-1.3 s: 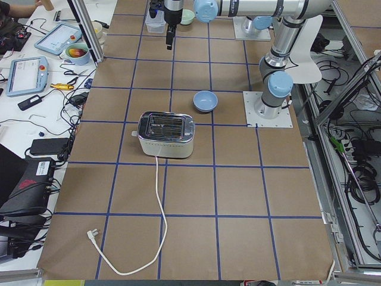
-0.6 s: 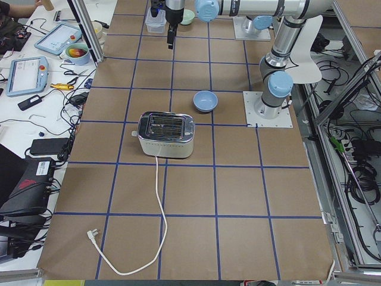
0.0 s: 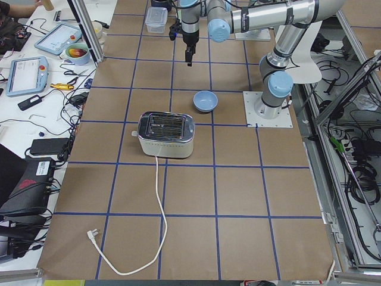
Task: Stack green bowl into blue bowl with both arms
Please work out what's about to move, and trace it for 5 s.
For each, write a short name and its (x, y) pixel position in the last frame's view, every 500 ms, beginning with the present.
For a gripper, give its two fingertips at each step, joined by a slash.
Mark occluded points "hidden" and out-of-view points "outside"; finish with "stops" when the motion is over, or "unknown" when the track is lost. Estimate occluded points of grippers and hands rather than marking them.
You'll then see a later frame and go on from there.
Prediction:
blue bowl: (205, 101) (205, 101) (205, 101) (203, 99) (196, 90) (184, 72) (175, 62) (172, 60) stops
green bowl: hidden hidden hidden (185, 17) (185, 17) hidden hidden hidden (185, 17) (182, 22) (176, 30)
black robot gripper: (189, 66)/(189, 63) (195, 79)/(195, 75) (202, 91)/(202, 88) (203, 94)/(203, 91) (195, 83)/(195, 81) (182, 65)/(182, 63) (174, 56)/(174, 54) (169, 51)/(169, 49) (166, 47)/(166, 45) stops

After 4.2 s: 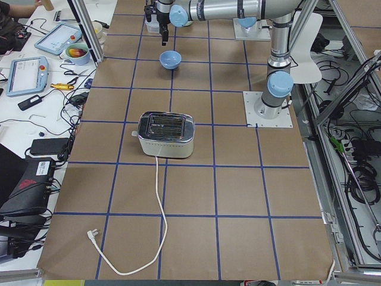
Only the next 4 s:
green bowl: (185, 17) (179, 25) (173, 34) (167, 43) (168, 48) (169, 54) (170, 57) stops

